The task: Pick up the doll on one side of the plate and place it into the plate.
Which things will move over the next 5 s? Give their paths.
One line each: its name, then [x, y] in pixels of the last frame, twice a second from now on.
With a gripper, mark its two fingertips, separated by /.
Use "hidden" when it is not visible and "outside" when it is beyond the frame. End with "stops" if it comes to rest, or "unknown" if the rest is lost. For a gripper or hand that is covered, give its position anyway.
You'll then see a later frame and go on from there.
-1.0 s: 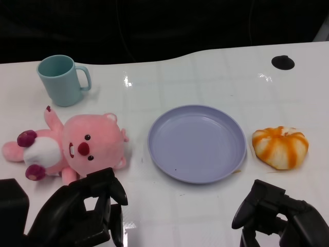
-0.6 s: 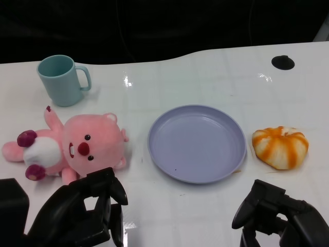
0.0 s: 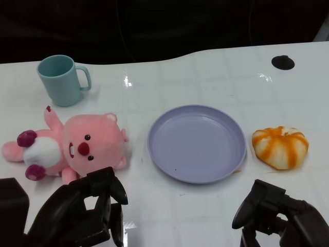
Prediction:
pink plush doll: [73, 147] [73, 147] [73, 147] [73, 147] [73, 147] [73, 147] [73, 147] [72, 145] [72, 142] [75, 142] [84, 138]
left gripper: [121, 246]/[126, 204] [132, 234]/[138, 192] [140, 187]/[136, 150] [115, 174]/[113, 127] [90, 162]/[89, 103] [64, 159]/[68, 94] [57, 163]/[64, 107] [54, 164]/[63, 122] [57, 160]/[63, 126] [60, 157]/[66, 128] [67, 152]/[74, 122]

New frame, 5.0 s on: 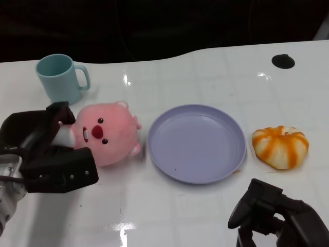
pink plush doll: [84, 138] [110, 119] [141, 120] [172, 126] [194, 139] [193, 142] stops
left gripper: [67, 152]/[74, 122] [92, 136]/[98, 104] [121, 135]/[128, 103] [151, 138]/[158, 108] [169, 146]/[182, 112] [162, 144]/[180, 94] [156, 143]/[168, 91] [146, 173]/[157, 128] [136, 202]/[145, 165] [124, 236]/[136, 188] [118, 246]/[126, 200]
right gripper: [244, 246]/[229, 228] [242, 246]/[228, 229] [240, 246]/[225, 231] [238, 246]/[223, 232] [238, 246]/[223, 232] [240, 246]/[226, 231] [242, 246]/[227, 230] [242, 246]/[227, 230] [242, 246]/[227, 230] [242, 246]/[227, 230] [245, 246]/[231, 230]

